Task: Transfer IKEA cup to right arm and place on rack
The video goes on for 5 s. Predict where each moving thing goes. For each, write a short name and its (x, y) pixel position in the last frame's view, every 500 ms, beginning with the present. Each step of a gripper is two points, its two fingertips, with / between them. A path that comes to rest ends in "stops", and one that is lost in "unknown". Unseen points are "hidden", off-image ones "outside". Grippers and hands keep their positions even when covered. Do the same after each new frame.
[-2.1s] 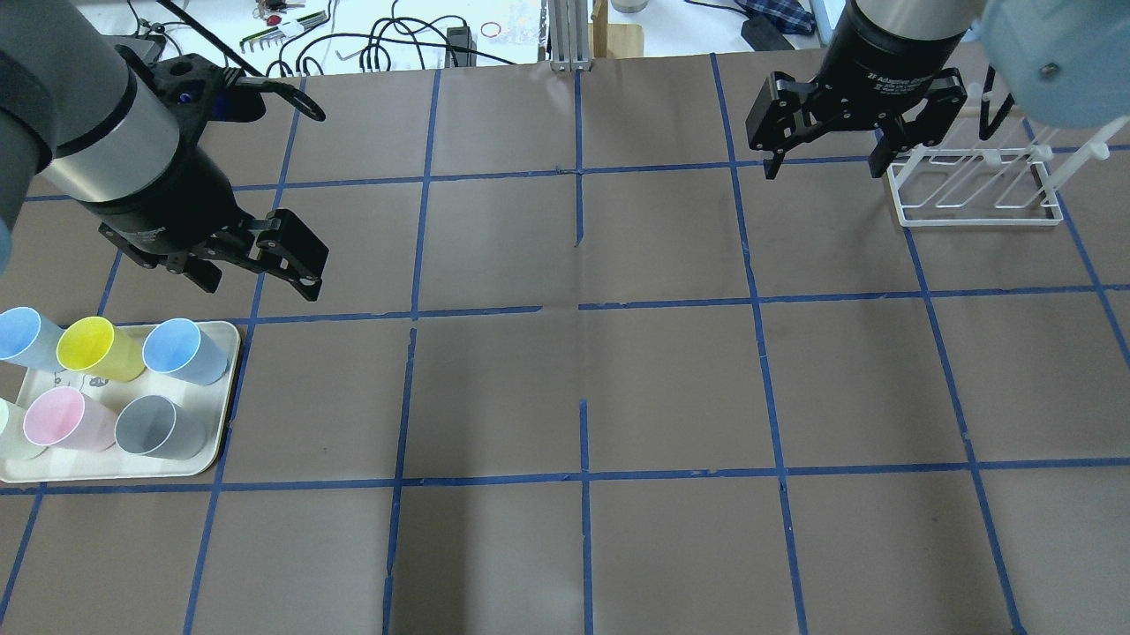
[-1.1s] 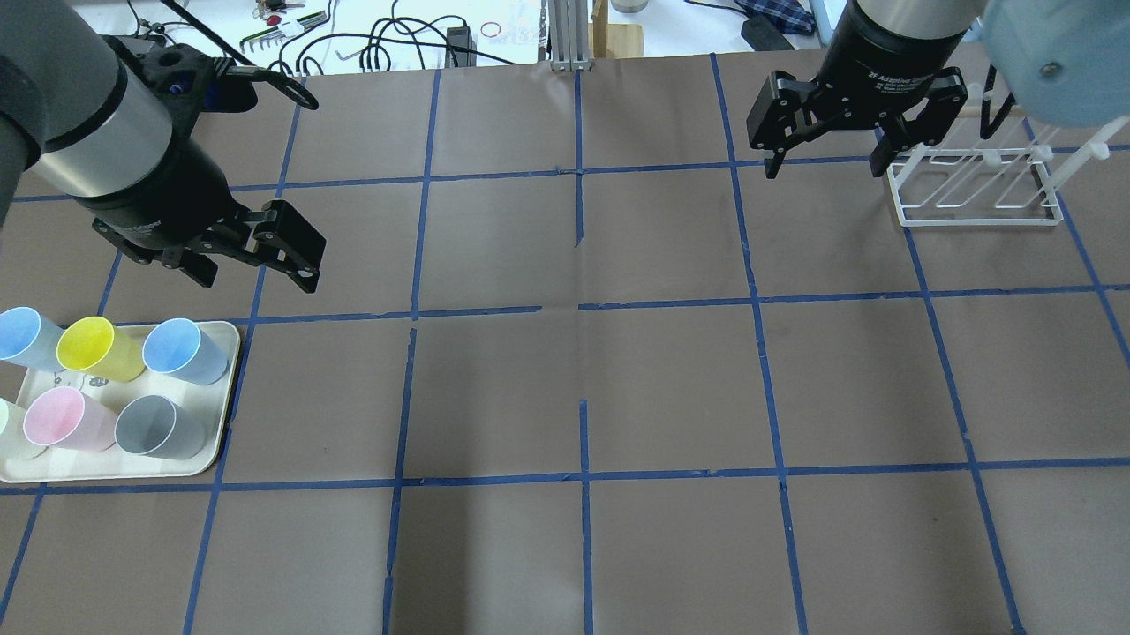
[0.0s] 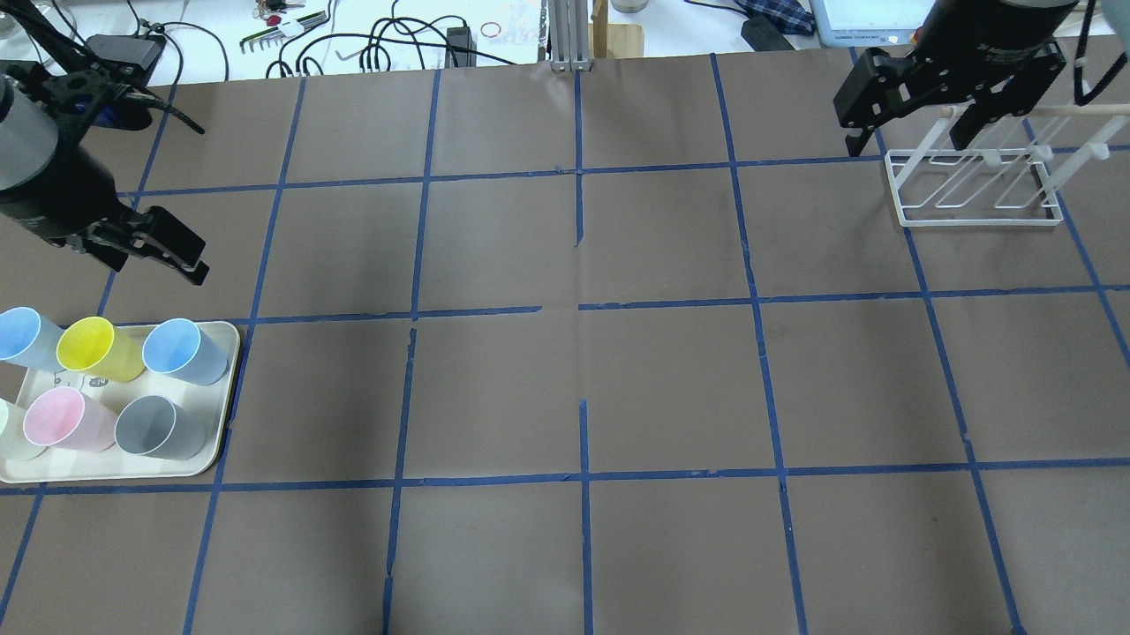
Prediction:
light blue cup: (185, 351) (185, 351) (185, 351) (185, 351) (185, 351) (185, 351) (194, 341) (189, 334) (223, 286) (320, 211) (401, 154)
robot's left gripper: (126, 264)/(202, 276) (86, 271)/(146, 295) (105, 290)/(148, 311) (127, 298)/(159, 316) (137, 305)/(167, 321) (149, 315)/(174, 329) (165, 325)/(171, 329) (163, 318)/(164, 318) (181, 279)/(182, 279) (285, 220)/(286, 219) (354, 172)/(354, 170)
robot's right gripper: (854, 150)/(949, 144) (954, 148)/(1052, 140) (1062, 156)/outside (1079, 190)/outside (1052, 190)/(1094, 259) (1012, 156)/(1028, 258) (879, 100)/(888, 218) (718, 51)/(725, 178) outside/(651, 124) outside/(648, 120) (633, 18)/(640, 137)

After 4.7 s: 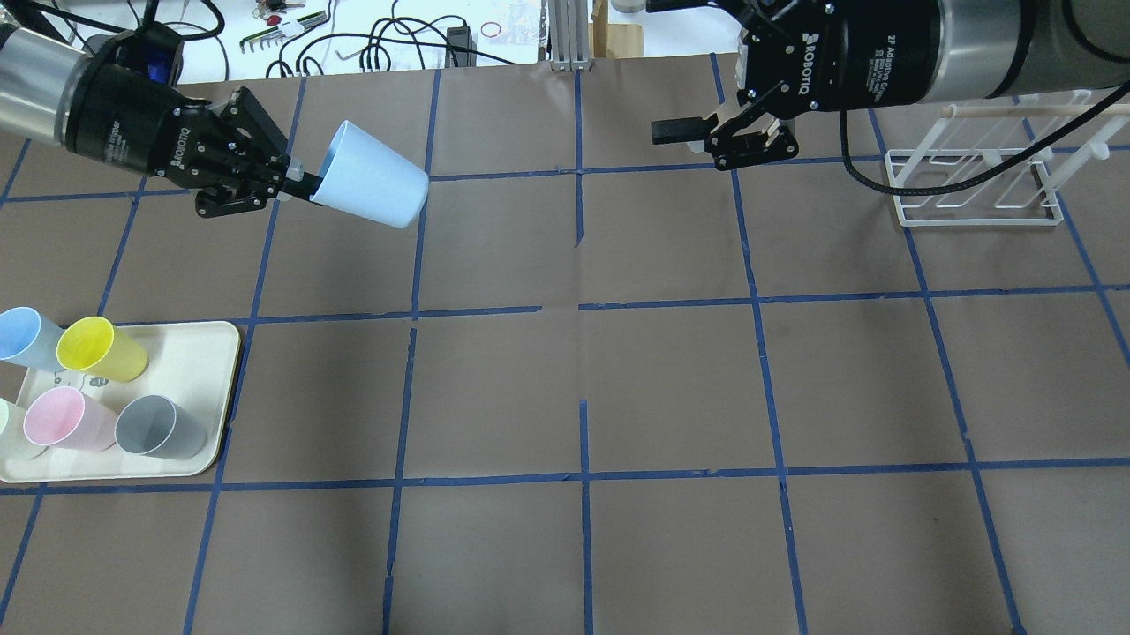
light blue cup: (373, 175) (425, 137) (477, 99) (509, 76) (522, 70) (524, 68) (523, 66) (525, 66) (584, 73) (679, 117) (794, 181)
robot's left gripper: (328, 196)/(329, 195) (377, 149)/(377, 147) (458, 125)/(458, 122) (479, 130)/(479, 128) (493, 125)/(492, 122) (493, 124)/(493, 122) (493, 123)/(493, 121) (485, 125)/(482, 107) (443, 170)/(432, 54) (316, 245)/(357, 168) (184, 289)/(267, 261)
robot's right gripper: (643, 7)/(649, 128) (610, 28)/(619, 145) (564, 24)/(574, 141) (550, 13)/(558, 132) (549, 15)/(557, 130) (542, 14)/(549, 116) (537, 17)/(543, 106) (539, 14)/(544, 101) (580, 11)/(584, 97) (675, 89)/(693, 155) (784, 147)/(821, 178)

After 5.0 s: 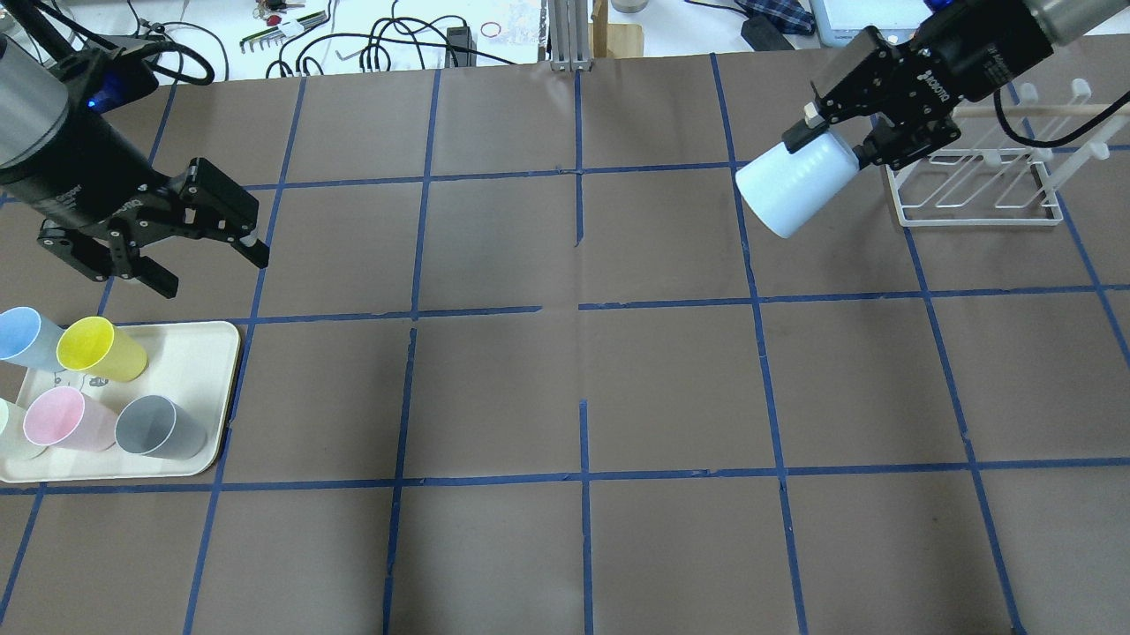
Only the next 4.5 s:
light blue cup: (796, 182) (888, 169) (980, 156) (1020, 152) (1007, 155) (984, 166) (980, 180) stops
robot's left gripper: (183, 289)/(266, 262) (192, 306)/(283, 297) (230, 328)/(319, 326) (235, 323)/(323, 321) (228, 306)/(316, 304) stops
robot's right gripper: (786, 148)/(823, 178) (902, 151)/(952, 152) (985, 137)/(1040, 130) (1005, 133)/(1059, 127) (994, 140)/(1045, 135) (976, 140)/(1030, 135) (977, 122)/(1051, 115) (943, 112)/(1026, 100) (839, 140)/(931, 129) (781, 167)/(878, 161)

